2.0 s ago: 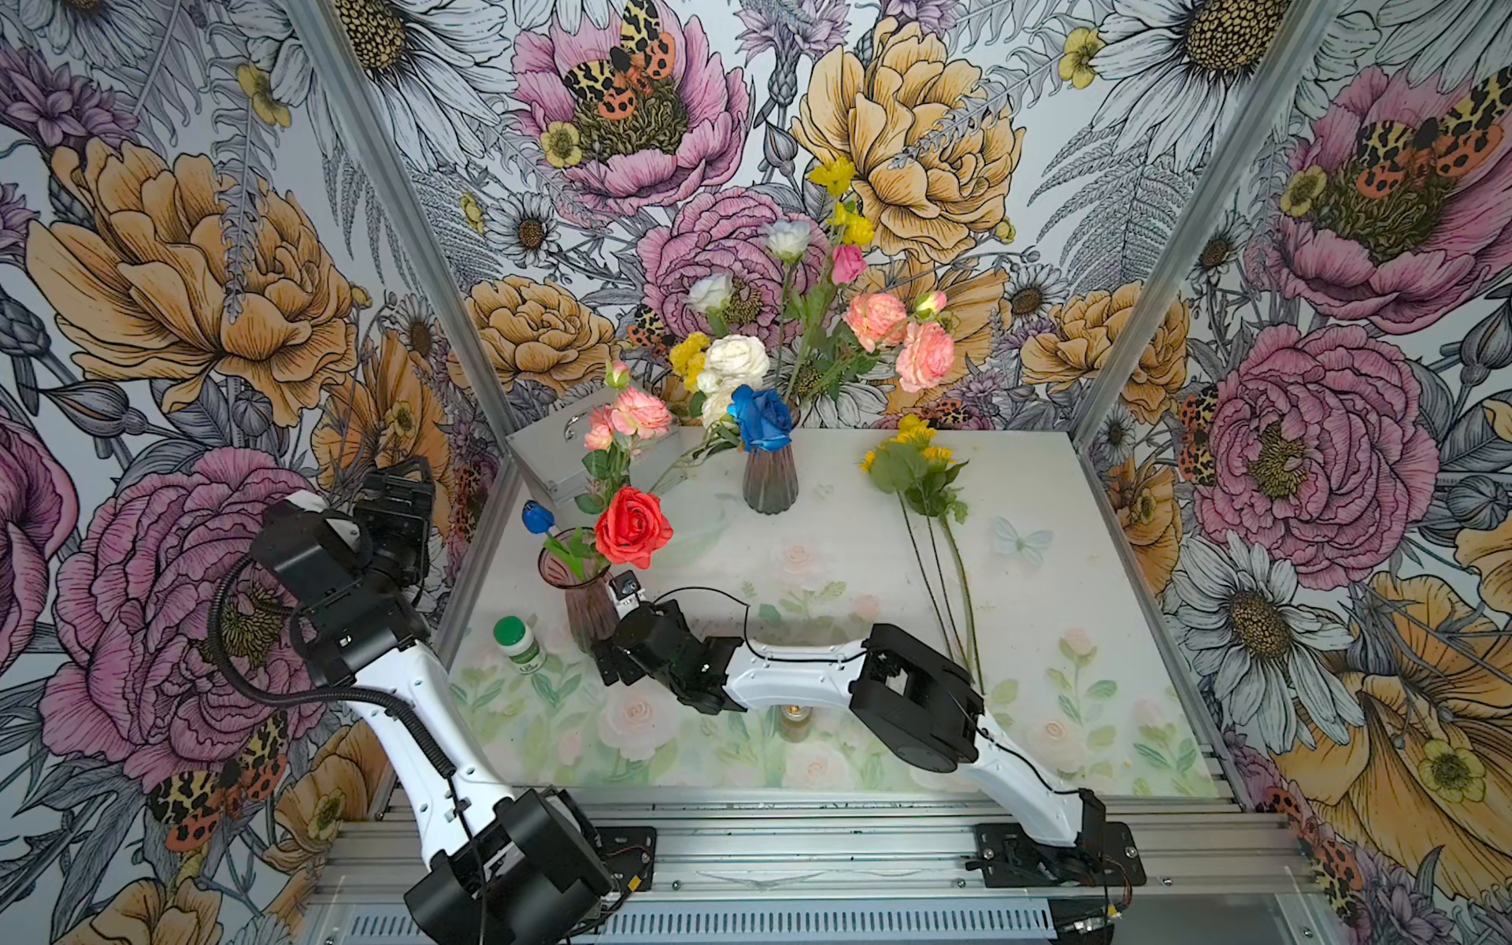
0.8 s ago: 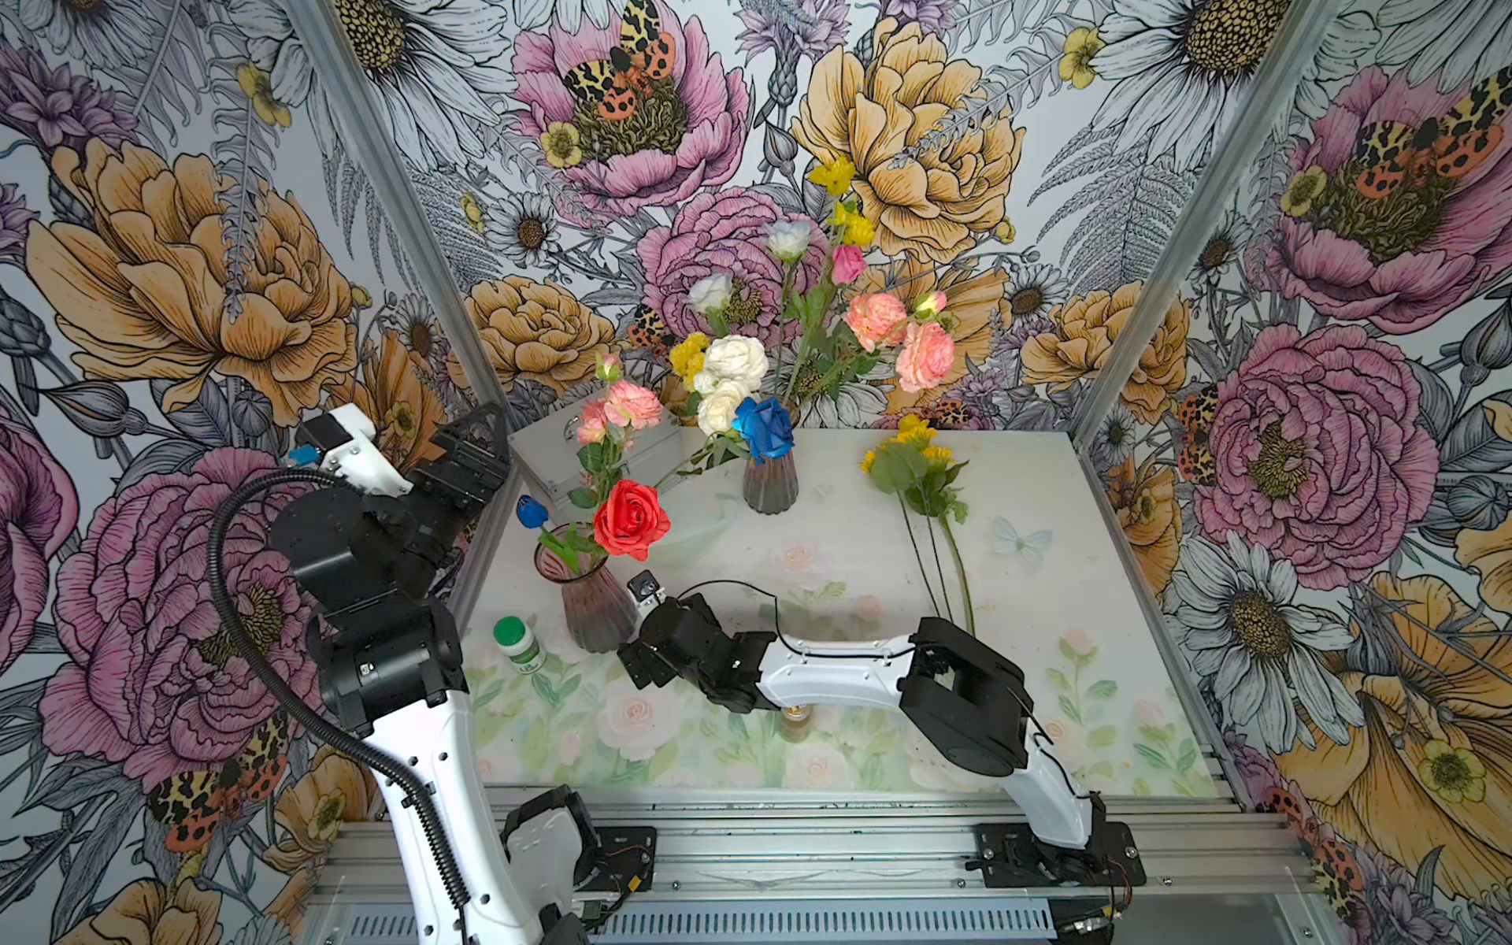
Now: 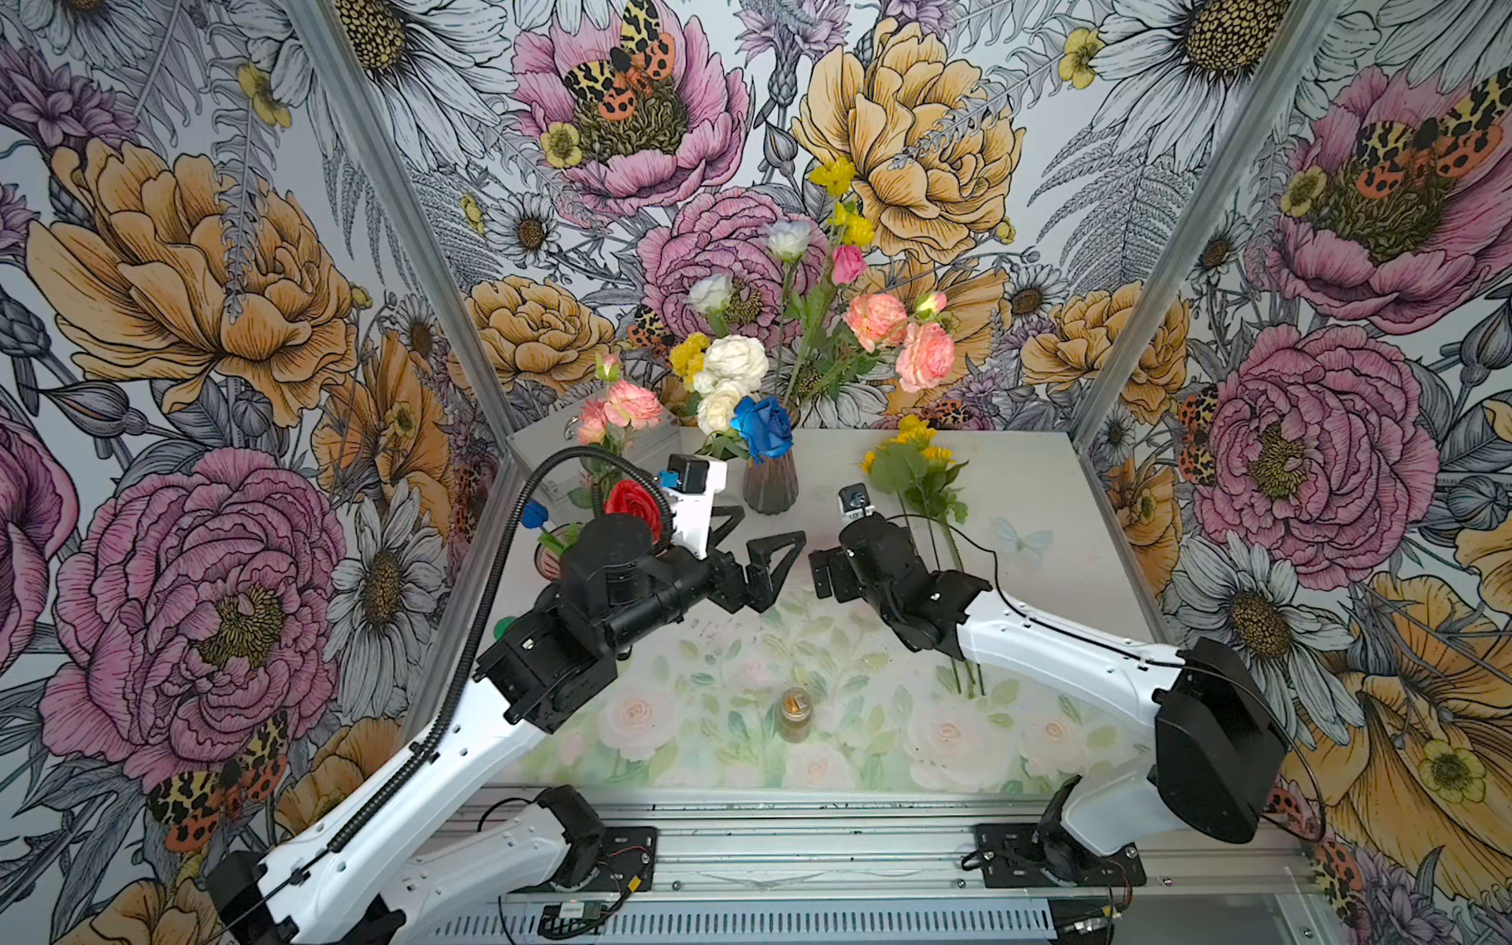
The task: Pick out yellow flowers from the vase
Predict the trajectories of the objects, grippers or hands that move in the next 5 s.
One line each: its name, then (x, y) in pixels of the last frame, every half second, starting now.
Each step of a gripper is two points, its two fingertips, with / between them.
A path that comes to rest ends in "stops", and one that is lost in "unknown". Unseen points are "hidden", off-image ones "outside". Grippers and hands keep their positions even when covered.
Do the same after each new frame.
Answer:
robot's left gripper: (745, 512)/(803, 538) (756, 548)/(819, 560) (760, 560)/(819, 552) (792, 564)/(855, 554) (817, 531)/(886, 536) (816, 518)/(886, 522) (824, 551)/(891, 555) (755, 535)/(823, 537) (722, 526)/(790, 526) (718, 511)/(788, 513) (683, 493)/(756, 486)
robot's right gripper: (818, 553)/(878, 536) (885, 530)/(946, 527) (868, 505)/(917, 515) (859, 500)/(904, 512) (860, 498)/(905, 510) (861, 498)/(905, 509) (856, 498)/(899, 506) (816, 467)/(857, 465) (761, 446)/(803, 441) (759, 406)/(807, 403) (768, 399)/(819, 395)

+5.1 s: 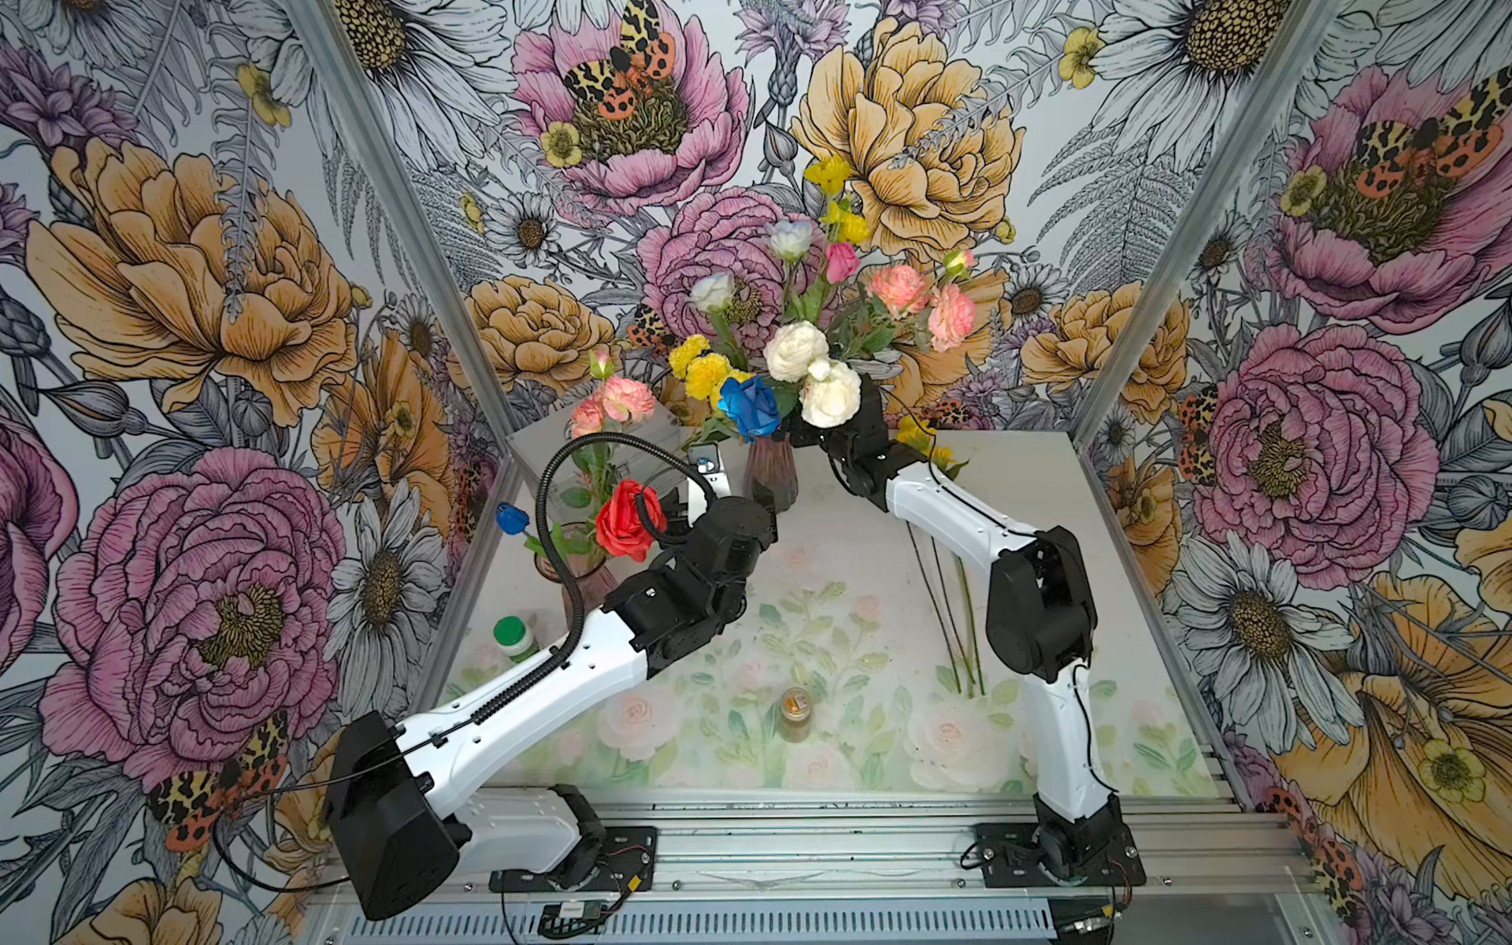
yellow carnation: (742, 411) (752, 413) (750, 413) (744, 413) (744, 413) (756, 411) (767, 409) (781, 401) (794, 392) (801, 387) (811, 381)
robot's left gripper: (679, 491)/(752, 483) (665, 489)/(738, 480) (658, 487)/(731, 477) (647, 491)/(721, 480) (646, 494)/(719, 483) stops
robot's right gripper: (770, 400)/(821, 395) (787, 420)/(840, 409) (784, 484)/(826, 468) (742, 446)/(773, 431) (732, 439)/(764, 426) (746, 414)/(782, 402) (764, 402)/(778, 399) (777, 403)/(780, 401) (787, 385)/(790, 383) (789, 380)/(792, 379) (797, 370)/(800, 368)

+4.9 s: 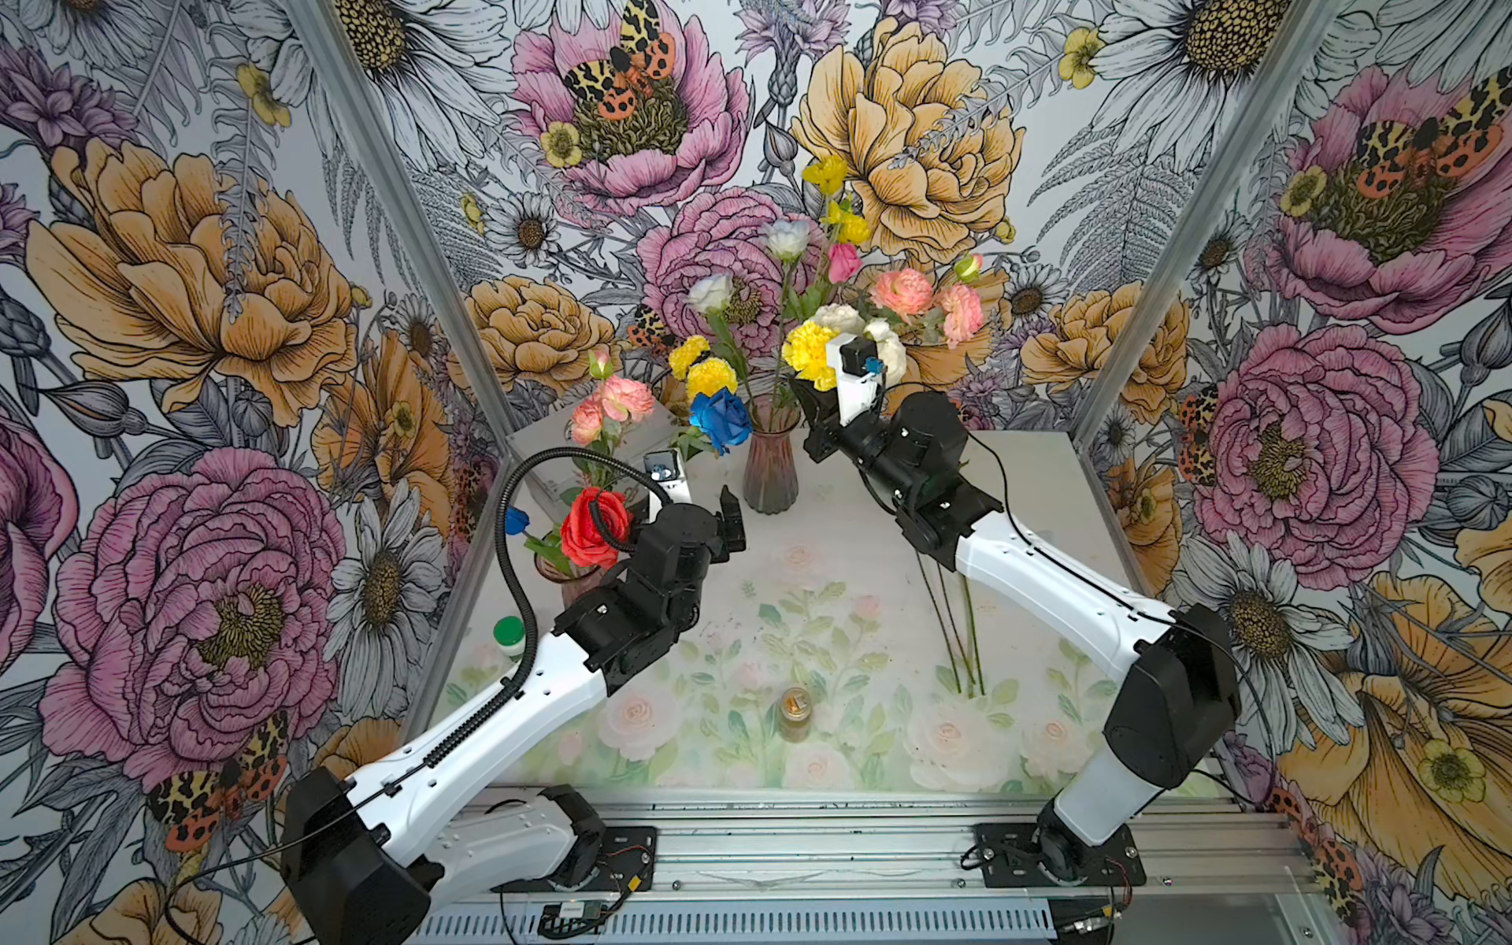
yellow carnation: (806, 385) (834, 388) (878, 425) (933, 475) (943, 508) (924, 517) (913, 520) stops
robot's left gripper: (653, 499)/(725, 491) (654, 499)/(726, 491) (654, 500)/(726, 492) (654, 500)/(726, 492) (659, 500)/(732, 494) (669, 502)/(743, 501) (671, 504)/(745, 505) (673, 508)/(750, 519) (634, 514)/(716, 525) (543, 501)/(626, 489) (502, 491)/(569, 458)
robot's right gripper: (790, 379)/(793, 377) (811, 368)/(814, 366) (855, 408)/(858, 406) (940, 478)/(943, 477) (947, 522)/(950, 522) (914, 493)/(917, 493) (909, 504)/(916, 504) (899, 501)/(933, 500) (902, 484)/(952, 485) (891, 491)/(944, 490) (889, 492)/(943, 490)

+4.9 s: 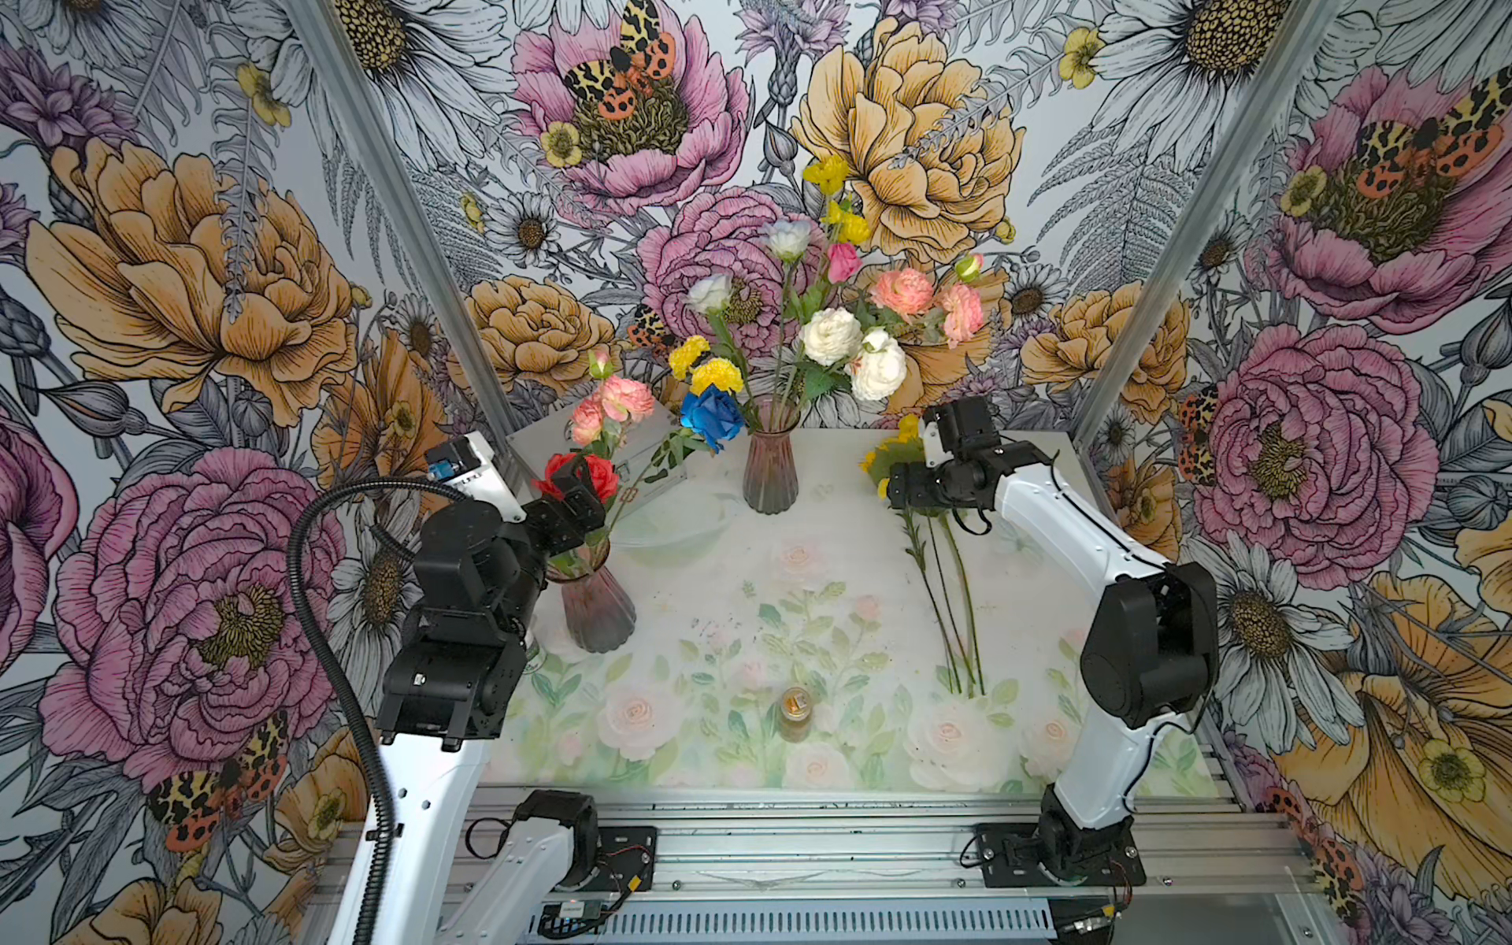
purple glass vase with red rose: (591, 595) (591, 595) (591, 595) (591, 595) (591, 595) (587, 595) (582, 593) (587, 585) (597, 563) (592, 547) (596, 541)
robot's left gripper: (511, 489)/(582, 460) (496, 486)/(542, 441) (509, 469)/(550, 427) (509, 485)/(535, 438) (499, 493)/(518, 446) (499, 492)/(518, 444) (497, 491)/(517, 444) (497, 490)/(518, 444) (502, 489)/(524, 443) (509, 487)/(534, 443) (537, 486)/(575, 451)
robot's right gripper: (889, 492)/(943, 491) (886, 492)/(942, 491) (812, 523)/(862, 506) (670, 615)/(712, 574) (591, 633)/(639, 590) (577, 618)/(630, 581) (578, 615)/(631, 580) (581, 611)/(634, 578) (593, 586)/(645, 556) (587, 575)/(637, 545) (608, 597)/(656, 565)

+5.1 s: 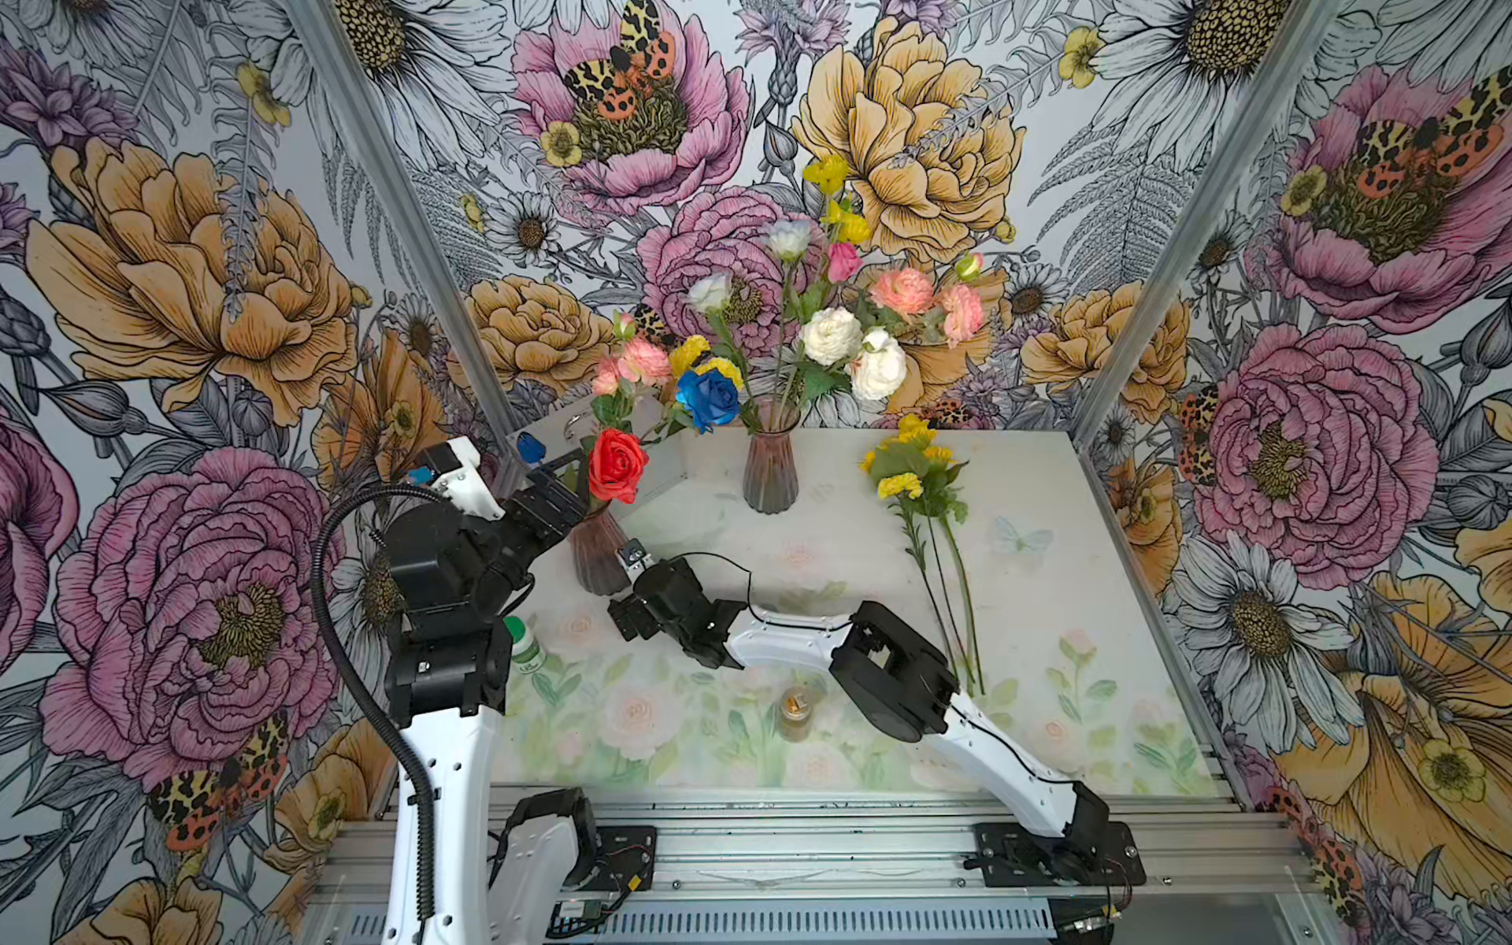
yellow carnation: (730, 395) (730, 395) (730, 395) (730, 395) (730, 395) (730, 395) (730, 395) (731, 392) (741, 380) (756, 364) (770, 347)
robot's left gripper: (542, 487)/(584, 455) (606, 518)/(659, 513) (709, 539)/(769, 551) (750, 533)/(806, 538) (740, 449)/(784, 440) (734, 425)/(770, 413) (737, 407)/(764, 400) (730, 397)/(745, 393) (747, 399)/(749, 398) (782, 374)/(784, 374) (773, 344)/(775, 344)
robot's right gripper: (614, 599)/(662, 566) (677, 533)/(734, 506) (805, 493)/(865, 481) (881, 496)/(942, 495) (884, 507)/(943, 508) (878, 509)/(936, 510) (875, 511)/(932, 512) stops

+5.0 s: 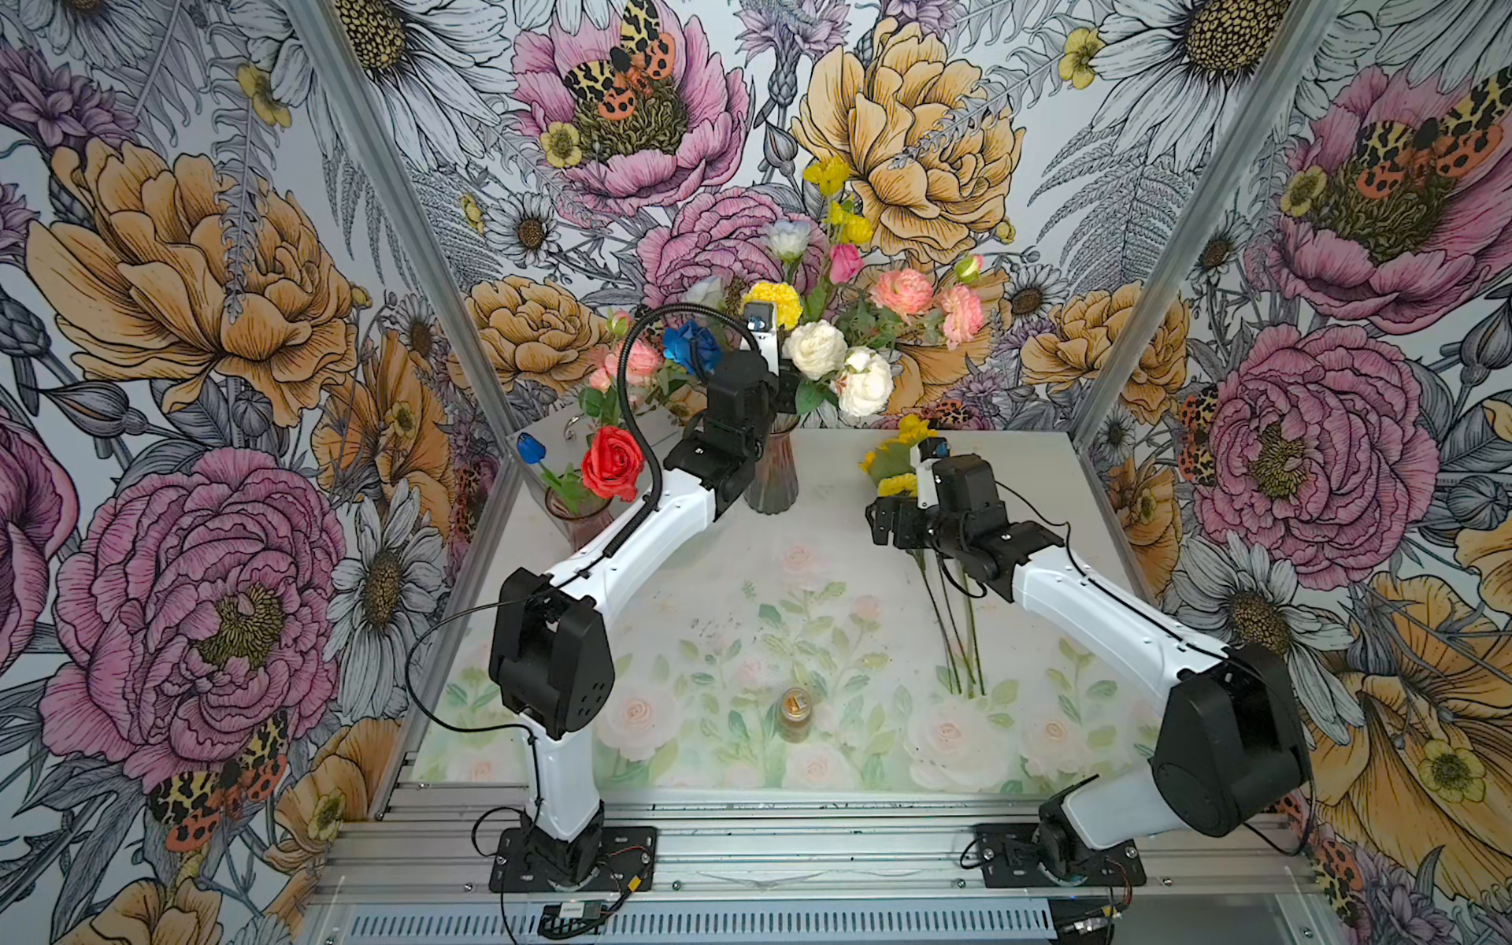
yellow carnation: (770, 347) (751, 309) (751, 317) (734, 283) (755, 318) (787, 373) (789, 383) (791, 390) (789, 399) (791, 412) (818, 415)
robot's left gripper: (773, 344)/(775, 344) (745, 304)/(748, 304) (747, 322)/(749, 322) (731, 282)/(733, 282) (757, 338)/(759, 338) (787, 371)/(789, 371) (789, 382)/(791, 382) (786, 391)/(794, 391) (741, 392)/(802, 388) (712, 389)/(776, 384) (718, 394)/(781, 392)
robot's right gripper: (869, 511)/(923, 511) (860, 514)/(913, 512) (812, 533)/(858, 519) (807, 528)/(852, 512) (805, 526)/(851, 509) (792, 475)/(835, 460) (789, 466)/(809, 460) (791, 471)/(793, 470) (806, 474)/(808, 473) (827, 483)/(828, 482) (854, 492)/(855, 491)

